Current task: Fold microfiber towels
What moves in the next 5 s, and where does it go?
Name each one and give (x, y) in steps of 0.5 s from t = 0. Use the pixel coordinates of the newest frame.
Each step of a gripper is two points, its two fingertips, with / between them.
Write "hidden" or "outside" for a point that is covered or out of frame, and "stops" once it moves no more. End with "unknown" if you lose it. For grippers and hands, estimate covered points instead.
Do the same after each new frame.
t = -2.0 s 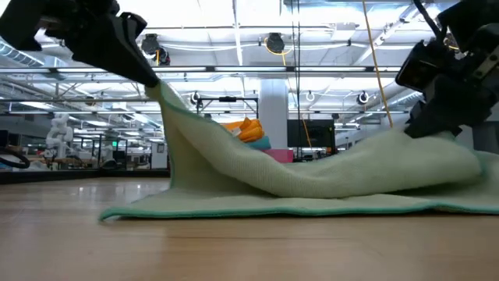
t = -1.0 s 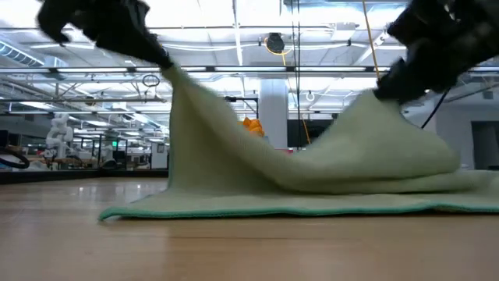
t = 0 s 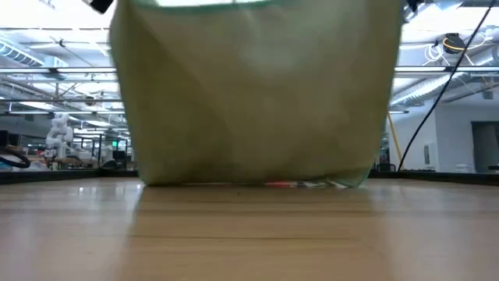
light green microfiber towel: (256, 94) (249, 148) (249, 219) (252, 219) (255, 219) (257, 219) (257, 219) (257, 217) (249, 209) (245, 206) (241, 202)
robot's left gripper: outside outside (17, 103)/outside (142, 171)/(139, 175) (131, 171)/(131, 172) (138, 151)/(139, 152) (137, 177)/(154, 175) (138, 190)/(143, 190) (187, 137)/(187, 137) (208, 95)/(208, 95) (216, 83)/(217, 83)
robot's right gripper: outside (468, 31)/(466, 33) outside/(469, 65) (400, 159)/(396, 162) (367, 153)/(366, 154) (394, 174)/(395, 178) (388, 183)/(384, 187) (380, 156)/(375, 162) (302, 75)/(303, 85) (226, 104)/(228, 113) (207, 102)/(207, 104)

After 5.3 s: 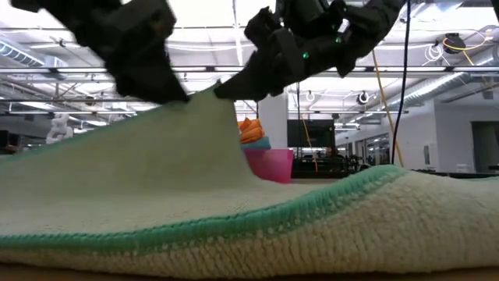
light green microfiber towel: (238, 200) (246, 200) (242, 196) (242, 194) (235, 148) (227, 105) (218, 66) (225, 105) (231, 144) (230, 155) (228, 158)
robot's left gripper: (186, 108)/(192, 99) (103, 113)/(104, 81) (19, 187)/(32, 168) (1, 186)/(11, 172) (58, 100)/(58, 100) outside outside outside (143, 72)/(143, 72) (97, 97)/(97, 97) (86, 123)/(86, 123)
robot's right gripper: (214, 96)/(214, 96) (236, 79)/(236, 79) (237, 73)/(237, 73) (237, 73)/(236, 73) (252, 13)/(252, 13) outside outside outside (313, 53)/(313, 53) (347, 78)/(347, 78) (377, 87)/(377, 88)

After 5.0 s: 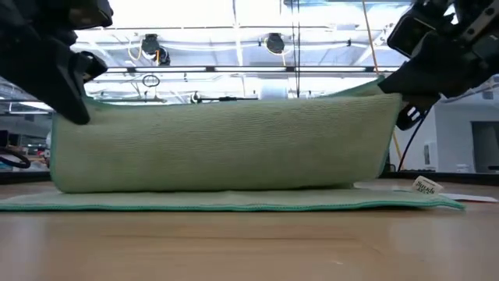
light green microfiber towel: (228, 158) (226, 165) (230, 168) (242, 195) (242, 195) (238, 195) (227, 185) (216, 178) (217, 175) (224, 173) (231, 171)
robot's left gripper: (86, 123)/(86, 123) (98, 124)/(97, 124) (83, 127)/(79, 127) (76, 108)/(50, 94) (111, 153)/(106, 159) (118, 185)/(115, 187) (156, 142)/(156, 142) (169, 115)/(168, 115) (179, 108)/(179, 106) (132, 141)/(137, 131) (114, 158)/(107, 140)
robot's right gripper: (377, 87)/(377, 88) (378, 123)/(378, 124) (417, 122)/(408, 132) (417, 114)/(396, 136) (338, 114)/(330, 128) (292, 94)/(289, 107) (196, 116)/(199, 125) (185, 110)/(184, 124) (183, 107)/(183, 108) (206, 105)/(206, 105) (212, 107)/(211, 107)

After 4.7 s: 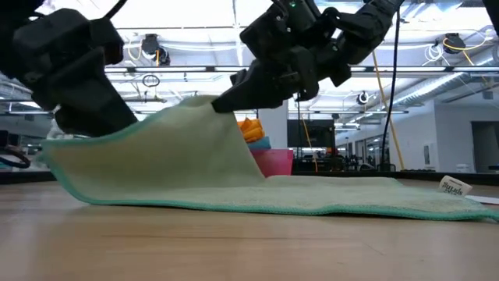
light green microfiber towel: (230, 172) (231, 171) (232, 171) (233, 172) (238, 173) (239, 176) (246, 181) (248, 160) (234, 124) (190, 110) (200, 130)
robot's left gripper: (134, 143)/(136, 126) (105, 151)/(88, 128) (104, 146)/(82, 111) (99, 164)/(82, 140) (104, 169)/(103, 167) (100, 176)/(100, 176) (101, 181)/(101, 181) (98, 171)/(98, 171) outside outside (153, 70)/(153, 70)
robot's right gripper: (212, 107)/(212, 107) (211, 106)/(211, 106) (210, 104)/(210, 104) (210, 106)/(210, 106) (210, 106)/(210, 106) (222, 120)/(220, 125) (185, 116)/(184, 128) (193, 117)/(193, 117) outside outside (254, 54)/(254, 54)

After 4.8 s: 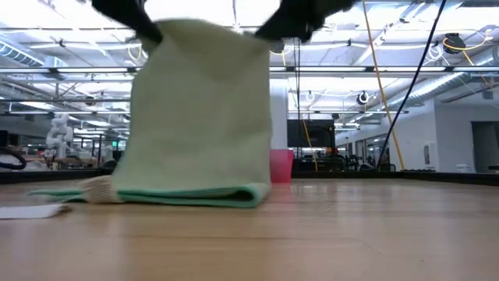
light green microfiber towel: (199, 125) (203, 137) (189, 151) (182, 170) (174, 185) (170, 185) (164, 183) (164, 185) (165, 175) (167, 165) (172, 154)
robot's left gripper: (162, 38)/(162, 38) (140, 92)/(140, 92) (117, 122)/(116, 122) (116, 144)/(114, 144) (114, 107)/(92, 87) (159, 139)/(152, 137) (171, 161)/(163, 159) (154, 186)/(146, 183) (154, 174)/(153, 174) (143, 139)/(143, 139) (116, 109)/(114, 109)
robot's right gripper: (252, 31)/(252, 31) (259, 62)/(259, 62) (248, 103)/(248, 103) (260, 122)/(259, 125) (278, 132)/(273, 145) (254, 152)/(264, 164) (248, 173)/(261, 186) (253, 175)/(265, 187) (256, 181)/(258, 183) (242, 129)/(243, 129) (253, 110)/(253, 109)

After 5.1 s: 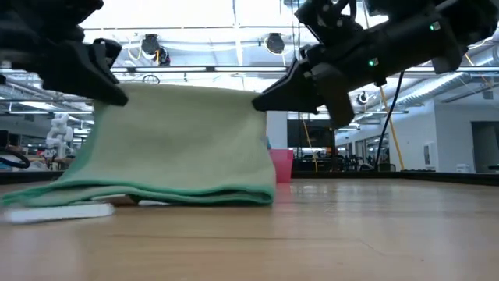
light green microfiber towel: (173, 152) (179, 151) (195, 155) (193, 165) (189, 169) (199, 172) (197, 156) (190, 155) (187, 164) (187, 169) (187, 174)
robot's left gripper: (124, 104)/(123, 104) (135, 114)/(134, 114) (124, 123)/(123, 123) (132, 141)/(130, 142) (91, 166)/(90, 167) (116, 176)/(114, 177) (158, 127)/(157, 128) (130, 141)/(129, 142) (131, 167)/(130, 168) (133, 165)/(132, 166) (143, 154)/(128, 171)
robot's right gripper: (255, 107)/(255, 107) (258, 120)/(258, 120) (264, 104)/(264, 104) (276, 120)/(276, 119) (273, 138)/(273, 135) (265, 89)/(263, 93) (247, 192)/(247, 191) (245, 186)/(245, 186) (256, 152)/(257, 152) (228, 86)/(237, 101) (218, 147)/(220, 152)

